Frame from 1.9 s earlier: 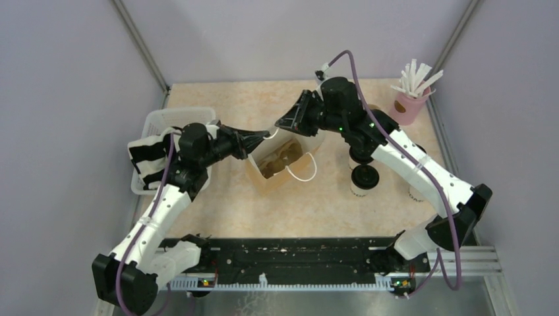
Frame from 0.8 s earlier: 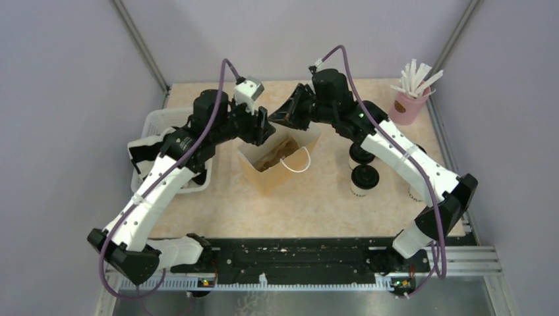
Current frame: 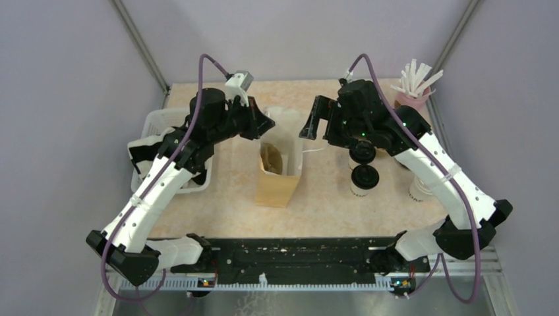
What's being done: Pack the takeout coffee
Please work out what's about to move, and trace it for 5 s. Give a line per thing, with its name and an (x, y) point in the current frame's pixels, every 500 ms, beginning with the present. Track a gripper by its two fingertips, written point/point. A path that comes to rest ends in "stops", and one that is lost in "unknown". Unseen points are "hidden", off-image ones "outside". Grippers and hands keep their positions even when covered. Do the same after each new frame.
brown paper bag: (280, 157) (282, 156) (285, 150) (286, 133) (279, 123) (272, 141) (288, 138) (296, 116) (285, 133) (277, 145) (280, 137)
cardboard cup carrier: (273, 164) (275, 163) (280, 157) (286, 140) (283, 130) hidden hidden (297, 123) (285, 141) (276, 151) (275, 145)
robot's left gripper: (274, 123)/(274, 123) (280, 129)/(280, 129) (277, 124)/(277, 124) (274, 135)/(274, 135) (269, 103)/(269, 103) (287, 78)/(287, 78) (280, 73)/(280, 73) (282, 89)/(282, 89) (277, 126)/(277, 126) (266, 75)/(266, 75) (262, 124)/(262, 124)
robot's right gripper: (302, 134)/(329, 140) (306, 139)/(312, 140) (295, 117)/(295, 117) (294, 102)/(294, 102) (299, 89)/(299, 89) (300, 95)/(300, 95) (319, 89)/(319, 89) (317, 103)/(317, 103) (308, 130)/(308, 130) (304, 90)/(305, 90) (301, 125)/(301, 125)

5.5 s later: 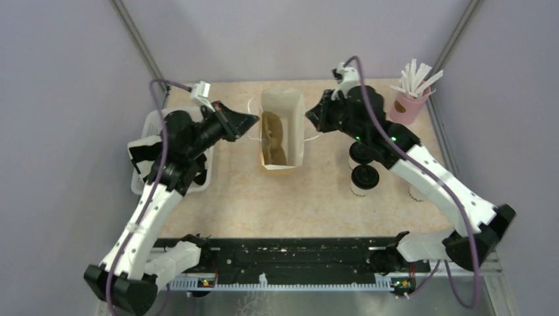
brown paper bag: (282, 129) (282, 125) (279, 149) (279, 147) (280, 145) (281, 143) (280, 122) (285, 116) (289, 113) (276, 114) (271, 127)
cardboard cup carrier: (273, 140) (276, 137) (281, 156) (282, 154) (282, 152) (282, 150) (275, 126) (277, 117) (279, 113) hidden hidden
robot's left gripper: (257, 115)/(257, 115) (260, 84)/(260, 84) (259, 121)/(259, 121) (251, 127)/(257, 124) (255, 122)/(266, 121) (264, 115)/(264, 115) (270, 97)/(270, 97) (275, 100)/(275, 100) (273, 96)/(273, 96) (261, 105)/(261, 105) (275, 114)/(275, 114)
robot's right gripper: (308, 112)/(308, 112) (300, 88)/(300, 88) (312, 130)/(312, 130) (310, 134)/(310, 134) (311, 134)/(311, 134) (309, 128)/(320, 127) (292, 120)/(317, 126) (306, 119)/(309, 120) (305, 102)/(305, 102) (296, 108)/(296, 108) (289, 118)/(289, 118)

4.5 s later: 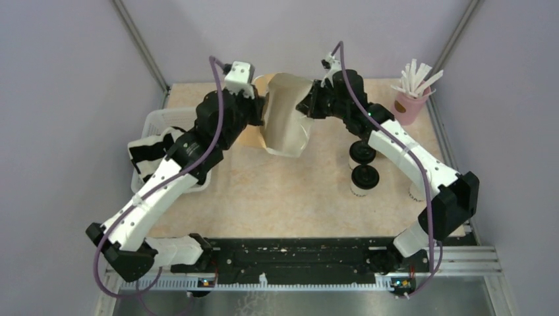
brown paper bag: (275, 114) (271, 127) (287, 124) (288, 124) (288, 132) (289, 140) (290, 147) (286, 144) (284, 140) (286, 142) (285, 147)
cardboard cup carrier: hidden hidden (286, 126) (288, 130) (288, 143) (292, 149) (295, 155) (287, 153) (280, 148) stops
robot's left gripper: (265, 99)/(265, 99) (272, 116)/(272, 116) (265, 123)/(265, 123) (259, 91)/(259, 91) (269, 125)/(269, 125) (265, 122)/(265, 122) (268, 133)/(268, 133) (265, 130)/(265, 130) (266, 124)/(266, 124) stops
robot's right gripper: (296, 107)/(296, 107) (289, 116)/(289, 116) (303, 120)/(303, 120) (306, 95)/(306, 95) (299, 132)/(299, 132) (301, 122)/(301, 122) (304, 135)/(321, 134) (309, 109)/(333, 108) (280, 127)/(283, 127) (278, 136)/(282, 136) (275, 143)/(279, 143)

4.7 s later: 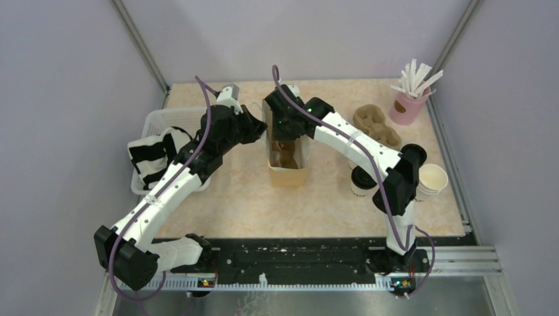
robot's left gripper: (266, 125)/(266, 125) (262, 127)/(262, 127) (258, 128)/(258, 128) (257, 128)/(257, 128) (258, 128)/(258, 128) (258, 128)/(258, 128) (257, 129)/(257, 129) (254, 130)/(254, 130) (254, 129)/(254, 129) (260, 130)/(260, 130) (259, 130)/(259, 130)
robot's right gripper: (275, 138)/(279, 137) (275, 146)/(279, 146) (271, 150)/(277, 149) (273, 157)/(279, 156) (269, 162)/(277, 160) (271, 167)/(279, 165) (274, 168)/(278, 167) (278, 165)/(279, 164) (274, 166)/(279, 165) (268, 166)/(275, 163) (273, 166)/(275, 165)

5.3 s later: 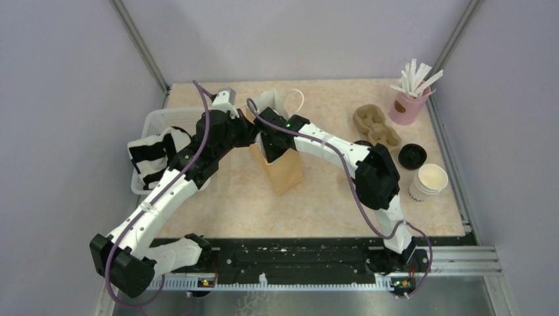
cardboard cup carrier: hidden (278, 146) (273, 148) (270, 148) (268, 145) (265, 137) (263, 127) (264, 108) (274, 94) (289, 107) (286, 114)
robot's left gripper: (259, 128)/(259, 128) (259, 133)/(259, 133) (258, 149)/(258, 149) (250, 156)/(250, 156) (248, 155)/(248, 155) (250, 146)/(250, 146) (252, 134)/(252, 134) (243, 146)/(254, 142) (225, 123)/(241, 117) (240, 106)/(253, 95) (248, 105)/(248, 105)
robot's right gripper: (274, 160)/(275, 160) (283, 152)/(284, 152) (284, 151)/(285, 150) (281, 153)/(282, 153) (276, 155)/(277, 154) (266, 140)/(267, 140) (267, 124)/(269, 123) (264, 109)/(265, 109) (295, 92)/(297, 91) (296, 117)/(297, 115) (296, 122)/(301, 114)

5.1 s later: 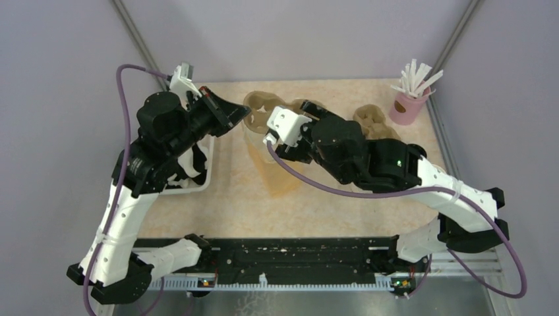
cardboard cup carrier: (286, 115) (285, 114) (285, 114) (288, 108) (294, 98) (300, 91) (289, 107) (282, 116) (280, 116) (275, 120) (274, 119)
robot's left gripper: (248, 108)/(248, 108) (244, 107)/(244, 107) (244, 107)/(244, 107) (249, 108)/(249, 108) (248, 110)/(250, 109) (219, 109)/(243, 97) (239, 118)/(248, 115) (248, 130)/(248, 130) (248, 141)/(248, 141) stops
robot's right gripper: (294, 135)/(309, 110) (330, 96)/(351, 94) (326, 117)/(328, 124) (327, 118)/(327, 121) (327, 119)/(327, 119) (337, 101)/(337, 101) (323, 118)/(323, 119) (309, 124)/(309, 124) (302, 118)/(302, 118) (299, 124)/(299, 124) (290, 122)/(290, 122)

